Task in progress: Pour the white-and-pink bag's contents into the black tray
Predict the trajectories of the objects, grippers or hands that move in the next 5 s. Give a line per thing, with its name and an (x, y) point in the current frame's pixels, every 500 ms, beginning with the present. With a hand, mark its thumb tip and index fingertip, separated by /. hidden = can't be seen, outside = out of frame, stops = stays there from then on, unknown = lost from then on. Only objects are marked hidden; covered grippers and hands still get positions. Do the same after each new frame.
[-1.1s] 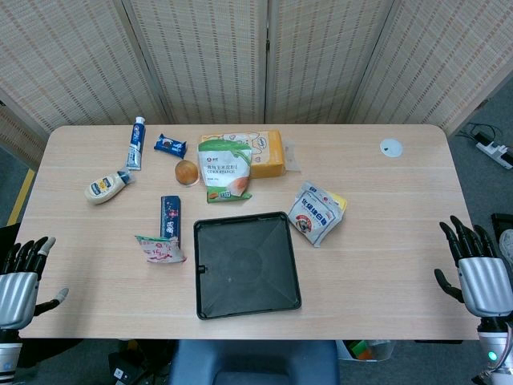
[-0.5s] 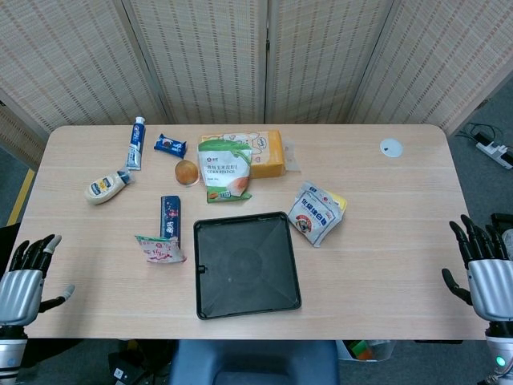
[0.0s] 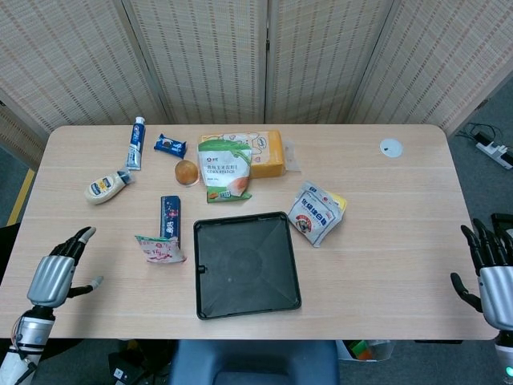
white-and-pink bag: (162, 249) (162, 249) (162, 249) (162, 249) (164, 249) (167, 249) (171, 249) (172, 251) (166, 251) (169, 245) (195, 254)
left robot hand: (102, 278)/(95, 229) (119, 276)/(112, 228) (141, 273)/(133, 226) (158, 272)/(150, 224) (166, 269)/(158, 222) (170, 266)/(161, 226) (174, 264)/(162, 234) (175, 263)/(162, 238) (169, 262)/(156, 237) (167, 254)/(164, 230) (187, 261)/(197, 242)
right robot hand: (453, 274)/(463, 227) (456, 276)/(466, 228) (458, 277)/(468, 229) (458, 277)/(468, 229) (457, 277)/(468, 228) (461, 276)/(472, 228) (466, 276)/(479, 227) (467, 275)/(480, 226) (463, 274)/(476, 225) (451, 268)/(458, 219) (446, 265)/(452, 217)

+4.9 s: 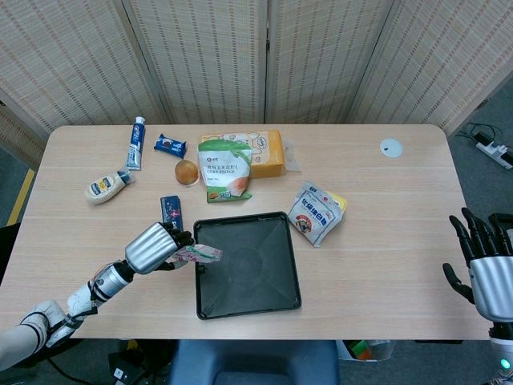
white-and-pink bag: (193, 254) (203, 253) (199, 253) (201, 255) (206, 255) (198, 249) (183, 248) (182, 249) (184, 249) (182, 249) (174, 245)
left robot hand: (184, 261)/(193, 241) (196, 257)/(210, 246) (197, 258)/(212, 250) (200, 260)/(214, 253) (202, 259)/(216, 250) (194, 258)/(198, 236) (181, 261)/(176, 235) (181, 262)/(176, 237) (182, 262)/(182, 233) (178, 260)/(187, 223) (167, 257)/(176, 217)
right robot hand: (446, 265)/(451, 217) (446, 265)/(453, 217) (448, 265)/(455, 218) (451, 265)/(458, 218) (454, 266)/(462, 218) (455, 266)/(465, 218) (455, 266)/(465, 218) (456, 267)/(466, 218) (458, 267)/(468, 218) (460, 268)/(470, 219) (461, 267)/(472, 219)

